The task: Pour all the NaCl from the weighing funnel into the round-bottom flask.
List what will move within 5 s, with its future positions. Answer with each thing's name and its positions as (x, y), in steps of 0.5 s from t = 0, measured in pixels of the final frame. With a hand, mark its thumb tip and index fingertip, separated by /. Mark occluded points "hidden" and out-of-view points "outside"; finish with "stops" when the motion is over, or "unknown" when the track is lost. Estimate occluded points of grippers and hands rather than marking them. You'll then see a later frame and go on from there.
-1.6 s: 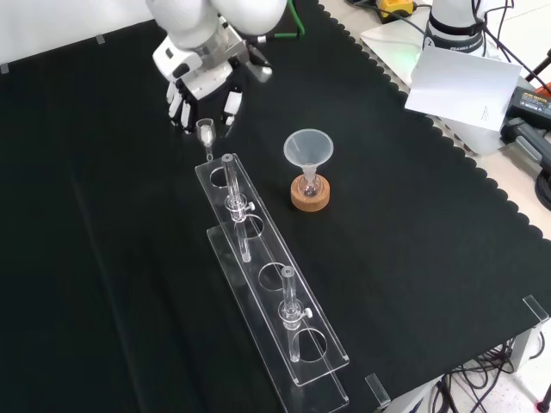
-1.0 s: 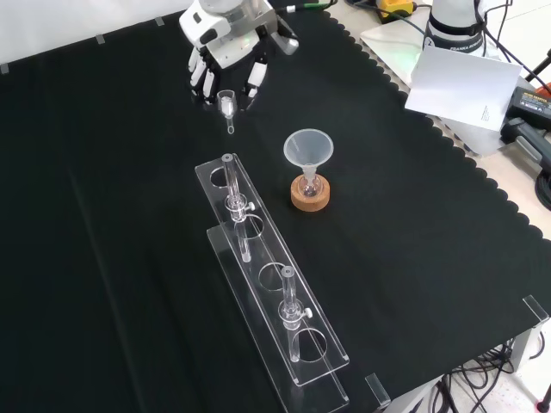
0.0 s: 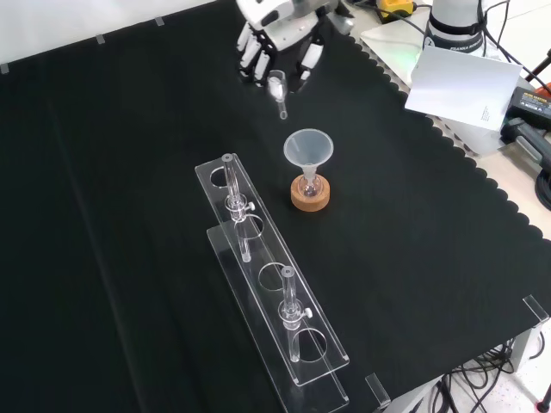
glass weighing funnel: (278, 90) (288, 94) (297, 97) (307, 100) (306, 100) (306, 102) (305, 103) stops
five-fingered robot hand: (295, 88)/(261, 84) (304, 90)/(271, 88) (314, 92)/(281, 92) (323, 95)/(291, 96) (323, 96)/(291, 97) (322, 98)/(291, 99) (321, 98)/(290, 100) stops

